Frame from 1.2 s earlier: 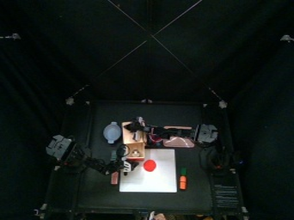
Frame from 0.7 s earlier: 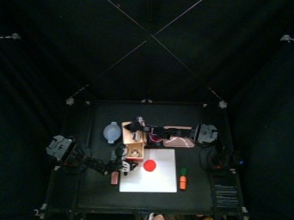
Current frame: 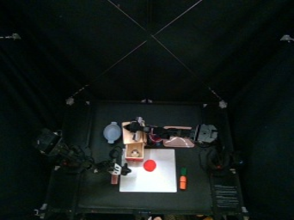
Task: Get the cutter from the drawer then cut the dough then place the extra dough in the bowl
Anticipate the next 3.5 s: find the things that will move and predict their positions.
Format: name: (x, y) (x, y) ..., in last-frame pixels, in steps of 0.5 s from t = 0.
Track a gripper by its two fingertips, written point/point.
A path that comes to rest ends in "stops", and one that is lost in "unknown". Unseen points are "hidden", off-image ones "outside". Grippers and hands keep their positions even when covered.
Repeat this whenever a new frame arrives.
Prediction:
metal dough cutter: (135, 153) (135, 153) (135, 153) (135, 153) (135, 153) (134, 152) (134, 151) (150, 150)
robot's left gripper: (127, 167)/(132, 170) (126, 161)/(127, 168) (126, 149)/(124, 160) (125, 146)/(124, 157) (124, 146)/(124, 157) (124, 145)/(124, 156) (124, 143)/(124, 154) (124, 141)/(124, 151)
robot's right gripper: (123, 129)/(123, 129) (122, 133)/(123, 132) (127, 146)/(128, 137) (134, 155)/(134, 146) (135, 156)/(135, 147) (134, 155)/(134, 148) (134, 152)/(134, 150) (147, 150)/(147, 147)

